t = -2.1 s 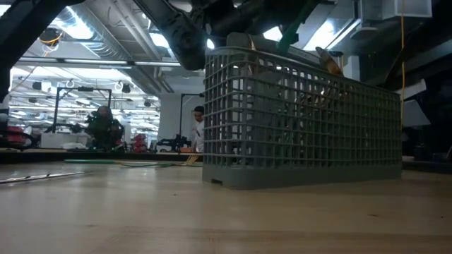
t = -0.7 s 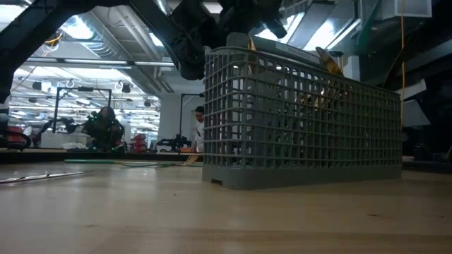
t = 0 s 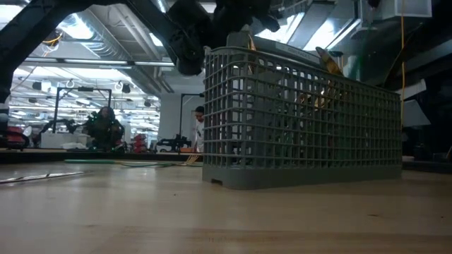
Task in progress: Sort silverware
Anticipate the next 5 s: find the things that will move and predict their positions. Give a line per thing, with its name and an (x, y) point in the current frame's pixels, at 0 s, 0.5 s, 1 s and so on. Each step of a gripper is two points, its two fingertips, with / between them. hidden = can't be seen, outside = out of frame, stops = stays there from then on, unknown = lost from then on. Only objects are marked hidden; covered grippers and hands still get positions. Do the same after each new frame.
green-handled gold fork: (365, 33) (365, 54) (344, 95) (340, 101) stops
robot's left gripper: outside outside outside outside (200, 8)/(200, 8) (160, 36)/(160, 36) (135, 104)/(135, 104) (71, 85)/(71, 85) outside outside outside
robot's right gripper: outside (376, 10)/(375, 9) (351, 51)/(349, 50) (352, 57)/(343, 53) (353, 54)/(344, 50) (350, 51)/(341, 47) (346, 47)/(338, 43) (346, 46)/(337, 43) (345, 46)/(337, 43) (348, 46)/(339, 43) (345, 15)/(336, 16)

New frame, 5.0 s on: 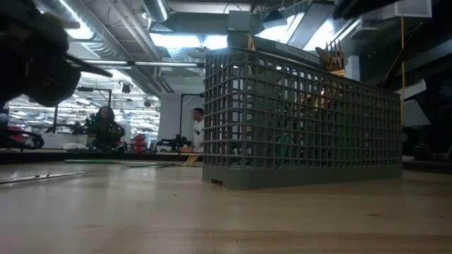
green-handled gold knife: (6, 181) (9, 183) (16, 183) (18, 183) (20, 182) (22, 181) (19, 180) (12, 180) (22, 180) (32, 181) (42, 182)
robot's left gripper: outside outside (9, 186)/(17, 183) (1, 188)/(3, 187) (2, 189)/(5, 188) (1, 189)/(3, 188) outside outside (10, 188)/(11, 188) (39, 183)/(39, 183) (36, 184)/(32, 181)
robot's right gripper: (345, 15)/(336, 16) (343, 7)/(334, 8) (344, 8)/(335, 9) (344, 8)/(335, 9) (344, 8)/(335, 9) (344, 8)/(335, 9) (343, 3)/(333, 4) outside outside outside outside

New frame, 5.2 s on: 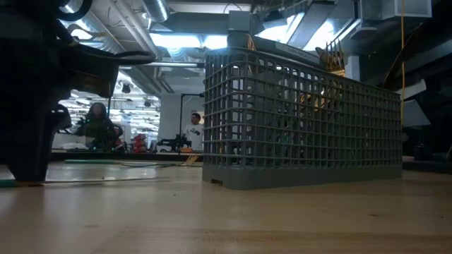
green-handled gold knife: (47, 182) (40, 181) (32, 179) (30, 176) (31, 176) (44, 177) (56, 178) (56, 178) (56, 178) (53, 177) (52, 176)
robot's left gripper: (30, 185)/(21, 182) (20, 189)/(13, 190) (20, 187)/(16, 189) (26, 185)/(22, 187) (25, 187)/(24, 188) (40, 175)/(40, 175) (66, 160)/(66, 160) (69, 160)/(72, 156) (56, 183)/(57, 182) (39, 183)/(39, 184) (46, 184)/(46, 185)
robot's right gripper: outside outside outside outside outside outside outside outside outside outside (320, 17)/(319, 19)

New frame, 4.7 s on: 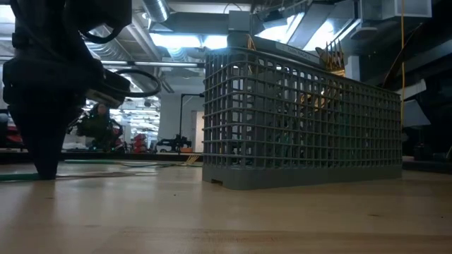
green-handled gold knife: (52, 176) (52, 176) (56, 176) (69, 174) (71, 175) (73, 175) (72, 175) (63, 174) (62, 173) (74, 169) (73, 174)
robot's left gripper: (41, 184)/(41, 184) (48, 184)/(48, 184) (57, 175)/(57, 176) (78, 171)/(78, 171) (83, 171)/(84, 170) (85, 170)/(86, 170) (71, 182)/(69, 184) (61, 181)/(60, 183) (62, 184)/(62, 184) (77, 168)/(77, 168) (78, 167)/(78, 167)
robot's right gripper: (329, 2)/(328, 1) (310, 32)/(308, 34) (302, 72)/(302, 73) stops

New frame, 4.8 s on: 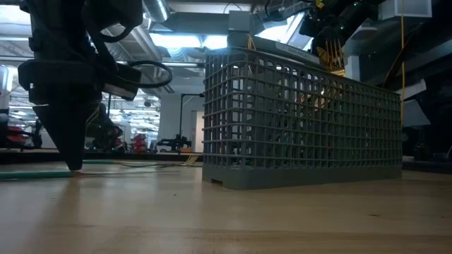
robot's left gripper: (77, 168)/(77, 168) (85, 166)/(85, 166) (74, 174)/(74, 175) (67, 176)/(67, 176) (68, 175)/(68, 175) (72, 173)/(72, 173) (83, 171)/(84, 171) (66, 181)/(65, 182) (46, 182)/(45, 182) (56, 182)/(56, 182) (75, 165)/(75, 165)

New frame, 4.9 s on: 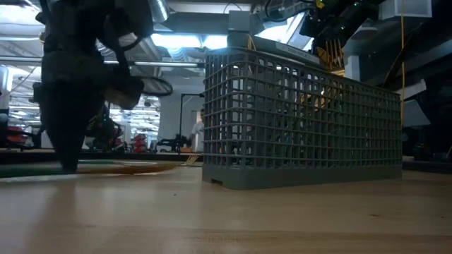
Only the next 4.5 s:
green-handled gold knife: (70, 169) (73, 172) (74, 174) (63, 172) (56, 172) (56, 173) (58, 169) (62, 164) (70, 163) (83, 162)
robot's left gripper: (69, 171)/(69, 170) (94, 159)/(94, 159) (87, 175)/(88, 175) (49, 178)/(49, 179) (47, 179)/(47, 180) (53, 180)/(53, 181) (58, 173)/(58, 173) (65, 165)/(65, 165) (69, 164)/(70, 164) (93, 162)/(94, 162)
robot's right gripper: (303, 75)/(302, 76) (303, 75)/(302, 77) (303, 75)/(302, 77) (303, 75)/(302, 76) (303, 75)/(302, 76) (303, 75)/(302, 77) (303, 75)/(302, 77) (303, 75)/(302, 77) (299, 60)/(297, 64) (299, 59)/(296, 64)

